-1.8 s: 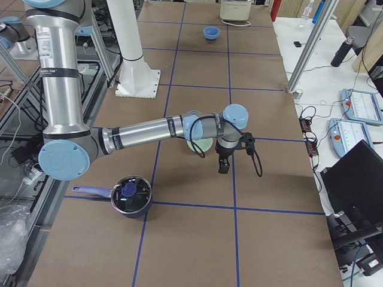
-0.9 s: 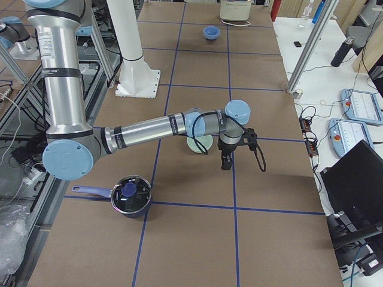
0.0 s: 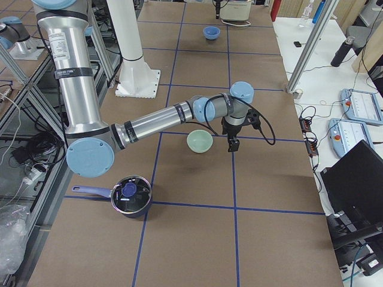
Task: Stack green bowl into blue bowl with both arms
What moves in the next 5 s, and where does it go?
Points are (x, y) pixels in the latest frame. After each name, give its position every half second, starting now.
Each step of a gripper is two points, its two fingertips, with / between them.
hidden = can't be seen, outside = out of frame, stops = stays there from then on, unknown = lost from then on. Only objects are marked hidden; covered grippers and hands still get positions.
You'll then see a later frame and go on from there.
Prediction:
blue bowl: (211, 33) (211, 33) (211, 33) (211, 33) (211, 33) (212, 34) (213, 34) (215, 35) (218, 42) (221, 49) (222, 57)
robot's left gripper: (217, 14)/(217, 18) (216, 18)/(215, 23) (214, 21)/(214, 26) (213, 24)/(212, 28) (212, 27)/(211, 29) (211, 28)/(211, 30) (212, 29)/(212, 29) (214, 29)/(215, 30) (220, 32)/(220, 32) (221, 43)/(221, 43) (218, 53)/(218, 53)
robot's right gripper: (224, 134)/(230, 151) (219, 132)/(225, 147) (216, 132)/(222, 148) (215, 132)/(221, 147) (215, 132)/(221, 147) (214, 132)/(221, 146) (214, 131)/(221, 146) (215, 131)/(221, 146) (214, 132)/(221, 146) (214, 133)/(221, 147) (214, 136)/(220, 151)

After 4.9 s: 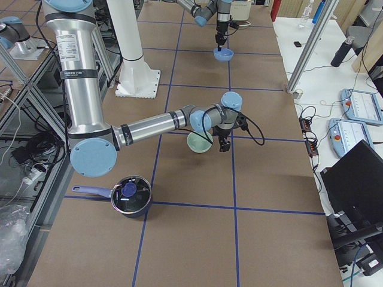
blue bowl: (223, 55) (217, 65) (212, 72) (209, 78) (207, 80) stops
robot's left gripper: (218, 51)/(219, 51) (213, 60)/(214, 60) (208, 68)/(208, 69) (205, 72)/(205, 72) (204, 74)/(204, 75) (204, 73)/(205, 76) (209, 64)/(212, 69) (219, 52)/(222, 57) (221, 50)/(225, 54) stops
robot's right gripper: (214, 136)/(221, 150) (212, 137)/(219, 152) (210, 138)/(216, 152) (209, 138)/(216, 152) (208, 137)/(215, 151) (208, 137)/(215, 151) (205, 139)/(212, 152) (199, 144)/(205, 155) (199, 152)/(203, 159) (200, 152)/(202, 156) (201, 153)/(202, 155)

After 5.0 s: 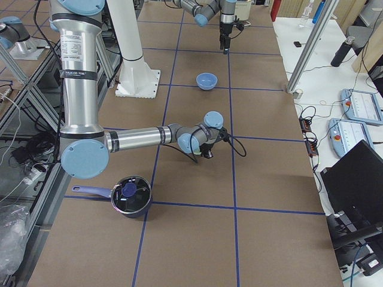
green bowl: (200, 141) (205, 136) (209, 132) (214, 122) (220, 97) (220, 83) (217, 73) (213, 71) (209, 72) (208, 74) (208, 76)
robot's left gripper: (221, 50)/(225, 54) (221, 50)/(225, 54) (222, 48)/(226, 53) (226, 37)/(228, 42) (229, 29)/(229, 33) (228, 25)/(227, 29) stops
robot's right gripper: (201, 153)/(202, 155) (203, 151)/(204, 152) (206, 148)/(206, 149) (215, 133)/(215, 134) (221, 108)/(221, 108) (220, 88)/(220, 89) (216, 79)/(216, 80) (210, 78)/(210, 79) (207, 79)/(207, 80) stops

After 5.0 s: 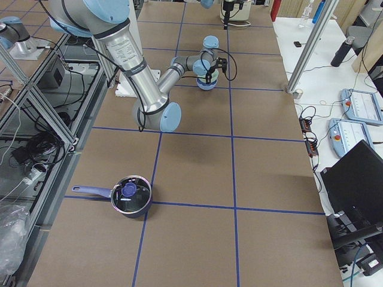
robot's left gripper: (226, 24)/(225, 29) (226, 24)/(225, 29) (226, 24)/(225, 29) (226, 24)/(225, 29) (226, 24)/(225, 29) (228, 22)/(227, 26) (233, 10)/(231, 15) (230, 2)/(227, 8) (226, 0)/(223, 5) outside/(222, 3) outside/(220, 2)
robot's right gripper: (207, 82)/(207, 83) (207, 83)/(207, 84) (206, 83)/(206, 84) (207, 79)/(207, 86) (212, 72)/(213, 84) (222, 72)/(223, 86) (228, 93)/(229, 107) (221, 114)/(222, 128) (213, 142)/(214, 158) (216, 162)/(215, 181) (211, 176)/(211, 196)

